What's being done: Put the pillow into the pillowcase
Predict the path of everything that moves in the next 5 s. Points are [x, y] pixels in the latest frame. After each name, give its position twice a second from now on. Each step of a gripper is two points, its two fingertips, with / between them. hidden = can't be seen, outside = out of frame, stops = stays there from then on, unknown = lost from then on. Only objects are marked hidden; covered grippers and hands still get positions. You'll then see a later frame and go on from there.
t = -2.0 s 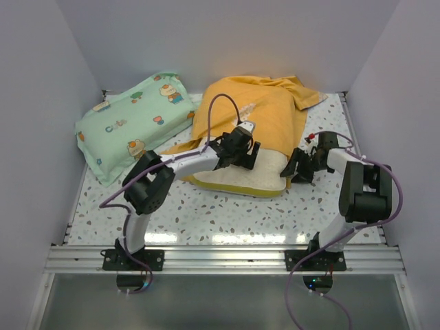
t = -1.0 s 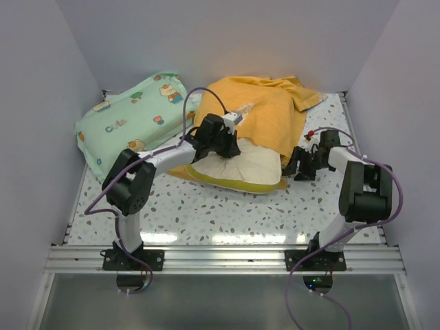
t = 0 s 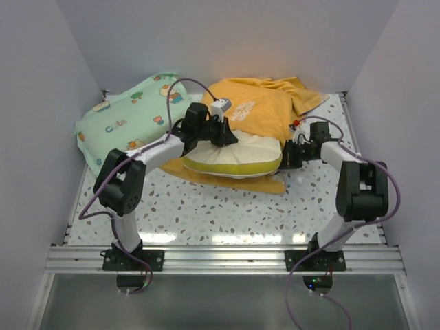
white pillow with yellow band: [238, 139] [252, 151] [254, 159] [244, 173] [244, 173] [253, 189] [263, 190] [274, 170] [278, 167] stops
orange pillowcase: [247, 131] [282, 139] [296, 151] [289, 159] [290, 159] [290, 164] [294, 164] [263, 142] [255, 145] [251, 146] [251, 147]
robot's left gripper: [237, 139]/[237, 139] [242, 148]/[242, 148] [242, 145]/[242, 145] [203, 152]/[217, 164] [146, 133]/[165, 136] [176, 139]/[188, 146] [212, 163]/[213, 164] [205, 182]/[205, 182] [242, 210]/[240, 220] [207, 163]/[217, 179] [235, 175]/[235, 176]
robot's right gripper: [273, 167]/[273, 167] [271, 179]/[271, 179] [261, 195]/[260, 189] [251, 159]/[260, 149] [196, 180]/[209, 163] [224, 195]/[224, 194] [239, 198]/[239, 198] [264, 183]/[264, 183] [290, 173]/[298, 165] [274, 184]/[287, 170] [275, 186]/[275, 186]

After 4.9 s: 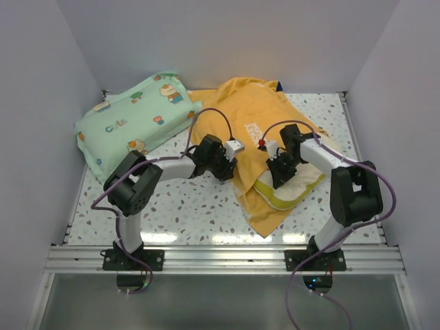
white pillow with yellow band: [280, 166] [279, 164] [272, 168] [267, 172] [267, 172] [266, 176] [267, 173] [268, 166] [268, 167] [261, 170] [249, 171]
orange pillowcase: [251, 146] [249, 150] [243, 156] [239, 161] [239, 160] [246, 157] [255, 148] [256, 142] [256, 141] [245, 148] [227, 160]
robot's left gripper: [229, 172]/[234, 177] [247, 191]/[247, 191] [231, 164]/[239, 181] [265, 147]/[277, 164] [263, 143]/[270, 152] [293, 158]/[293, 158] [299, 174]/[299, 174] [254, 167]/[260, 183] [216, 166]/[225, 182] [229, 196]/[229, 196] [210, 175]/[213, 186]
robot's right gripper: [275, 187]/[275, 187] [269, 175]/[270, 175] [264, 178]/[273, 179] [296, 171]/[311, 173] [294, 180]/[303, 183] [288, 179]/[290, 181] [287, 172]/[288, 173] [289, 169]/[290, 169] [284, 173]/[293, 177] [276, 169]/[276, 170] [257, 176]/[265, 177]

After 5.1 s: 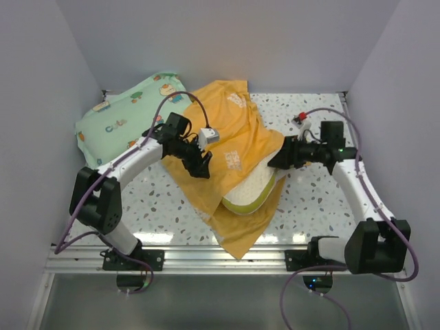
white pillow with yellow band: [246, 171] [261, 165] [246, 173] [234, 180] [234, 180] [238, 157] [241, 145] [256, 143] [261, 152] [259, 168] [259, 168]
orange pillowcase: [226, 160] [238, 150] [240, 146] [246, 150] [247, 150] [255, 134] [257, 128] [281, 133] [296, 146] [292, 159] [292, 159]
robot's left gripper: [204, 166]/[210, 177] [216, 146]/[224, 154] [221, 142]/[228, 152] [207, 124]/[217, 143] [244, 205]/[237, 229] [243, 170]/[243, 171] [254, 161]/[254, 161] [257, 124]/[257, 124] [263, 141]/[263, 142] [220, 166]/[227, 185] [175, 159]/[191, 165]
robot's right gripper: [269, 163]/[277, 161] [295, 155]/[305, 154] [267, 178]/[271, 175] [273, 164]/[282, 161] [285, 188]/[297, 190] [288, 181]/[304, 182] [281, 176]/[285, 177] [271, 161]/[271, 161] [269, 184]/[269, 183] [268, 171]/[274, 163] [208, 173]/[222, 155]

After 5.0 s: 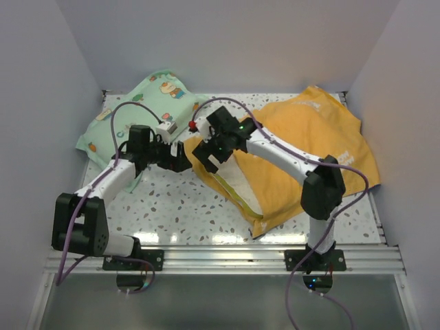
white pillow with yellow band: [259, 168] [259, 169] [269, 157] [278, 150] [280, 147] [271, 139] [263, 139] [261, 150] [251, 157] stops
orange pillowcase: [292, 159] [292, 159] [297, 155] [302, 151] [302, 149] [295, 147] [290, 147] [285, 148] [284, 148] stops
robot's left gripper: [175, 159]/[191, 165] [173, 159]/[190, 162] [207, 157]/[223, 163] [239, 144]/[256, 151] [230, 151]/[248, 156] [229, 151]/[248, 156] [235, 146]/[244, 146] [197, 141]/[197, 141] [208, 125]/[208, 125] [203, 139]/[203, 139] [210, 168]/[210, 168]
robot's right gripper: [209, 170]/[222, 152] [223, 168]/[224, 168] [239, 132]/[239, 131] [246, 125]/[246, 125] [249, 120]/[250, 120] [239, 102]/[239, 103] [239, 103]/[239, 104] [248, 128]/[248, 128] [223, 157]/[223, 157] [223, 149]/[224, 149] [228, 135]/[229, 135]

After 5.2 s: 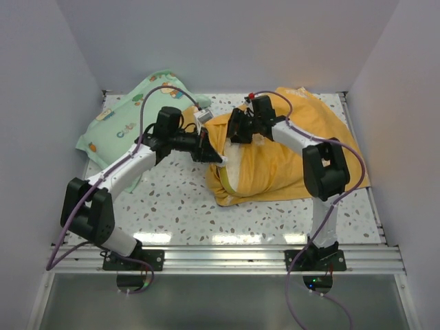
white pillow with yellow band: [251, 160] [248, 164] [247, 164] [245, 157] [245, 151] hidden [221, 164] [221, 164] [221, 164] [222, 163] hidden
orange pillowcase: [282, 151] [279, 151] [279, 151] [280, 146] [269, 141] [250, 141] [244, 147] stops
robot's left gripper: [222, 161]/[222, 161] [218, 150]/[218, 150] [219, 150]/[219, 150] [213, 161]/[213, 161] [219, 147]/[219, 147] [213, 120]/[213, 120] [181, 138]/[189, 140] [184, 164]/[195, 173] [207, 188]/[211, 191] [225, 174]/[225, 174] [209, 185]/[209, 185]
robot's right gripper: [221, 135]/[232, 140] [235, 145]/[248, 139] [225, 194]/[239, 181] [232, 164]/[232, 164] [219, 163]/[220, 163] [219, 168]/[219, 168] [235, 163]/[237, 162] [213, 176]/[219, 173] [215, 181]/[215, 181] [213, 181]/[213, 181] [231, 164]/[231, 164]

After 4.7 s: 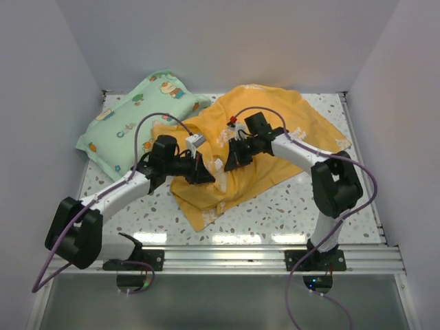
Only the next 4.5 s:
orange pillowcase: [245, 147] [245, 147] [249, 143] [247, 146] [246, 146] [263, 147] [269, 149] [268, 150] [262, 150] [261, 150]
robot's left gripper: [215, 180]/[215, 180] [216, 180]/[216, 180] [231, 157]/[231, 157] [175, 136]/[188, 141] [160, 184]/[172, 180] [197, 148]/[207, 148] [172, 156]/[184, 156] [188, 159]/[188, 159] [155, 139]/[155, 139] [154, 159]/[167, 172]
robot's right gripper: [225, 170]/[225, 170] [228, 164]/[228, 164] [232, 148]/[232, 148] [206, 163]/[206, 163] [230, 145]/[241, 138] [259, 158]/[269, 152] [258, 146]/[269, 141] [270, 148]/[281, 144] [265, 146]/[278, 143] [306, 153]/[326, 143]

